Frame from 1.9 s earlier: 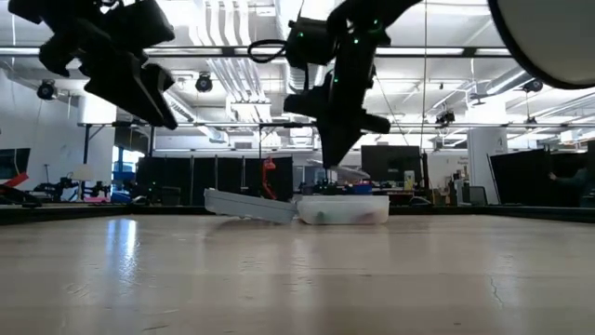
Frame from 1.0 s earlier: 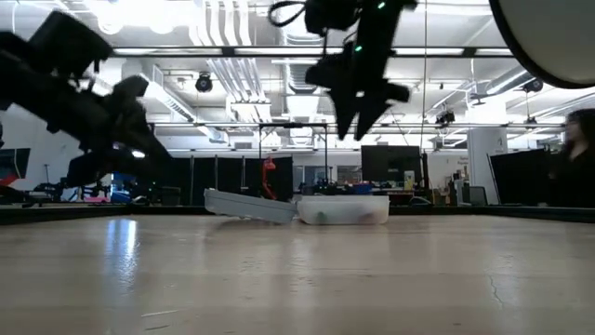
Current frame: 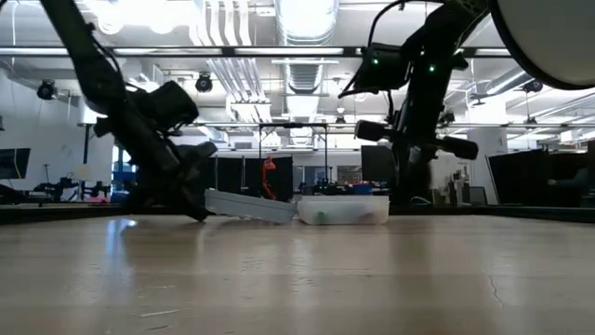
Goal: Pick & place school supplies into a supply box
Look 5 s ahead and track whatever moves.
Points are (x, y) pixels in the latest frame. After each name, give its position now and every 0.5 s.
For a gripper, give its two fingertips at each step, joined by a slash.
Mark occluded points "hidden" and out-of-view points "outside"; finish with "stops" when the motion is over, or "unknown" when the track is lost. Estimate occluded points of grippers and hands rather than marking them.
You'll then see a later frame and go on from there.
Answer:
translucent supply box with hinged lid: (298, 207) (320, 199) (341, 191) (338, 194) (329, 199) (324, 202) (326, 202) (328, 202) (322, 202) (316, 202) (316, 202)
robot's left gripper: (201, 224)/(202, 223) (220, 224)/(220, 224) (262, 183)/(262, 183) (289, 148)/(289, 148) (276, 173)/(276, 173) (295, 157)/(295, 157) (325, 186)/(325, 186) (320, 192)/(320, 192) (315, 187)/(315, 187) (314, 182)/(314, 182) (299, 85)/(299, 85)
robot's right gripper: (398, 189)/(398, 189) (408, 204)/(408, 204) (409, 209)/(409, 209) (373, 200)/(373, 200) (384, 203)/(384, 203) (377, 198)/(377, 198) (363, 202)/(363, 202) (367, 203)/(367, 203) (353, 200)/(353, 200) (355, 209)/(355, 209) (365, 138)/(365, 138)

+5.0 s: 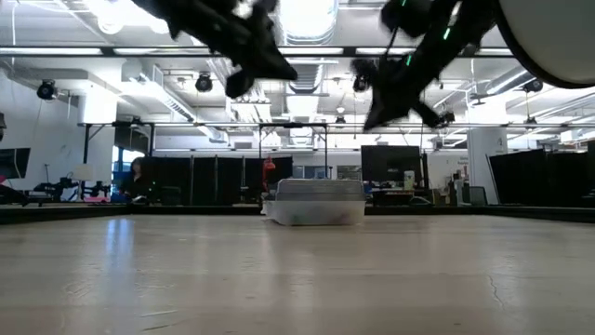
robot's left gripper: (299, 85)/(299, 85) (247, 25)/(247, 25) (212, 17)/(212, 17) (201, 65)/(201, 65) (175, 56)/(175, 56) (168, 67)/(168, 67) (161, 77)/(161, 77) (161, 76)/(161, 76) (162, 81)/(162, 81) (149, 55)/(149, 55) (147, 70)/(147, 70)
robot's right gripper: (365, 138)/(365, 138) outside (408, 0)/(408, 0) (436, 51)/(436, 51) (442, 37)/(442, 37) (447, 51)/(447, 51) (459, 57)/(459, 57) (473, 66)/(473, 66) (472, 70)/(472, 70) (472, 71)/(472, 71) (474, 80)/(474, 80)

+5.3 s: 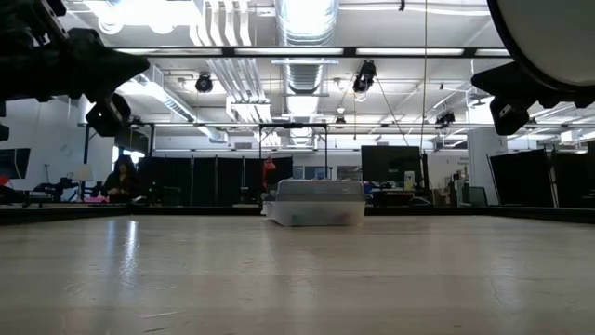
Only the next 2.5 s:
robot's left gripper: (149, 76)/(149, 76) (154, 102)/(154, 102) (155, 133)/(155, 133) (152, 155)/(152, 155) (151, 163)/(151, 163) (151, 163)/(151, 163)

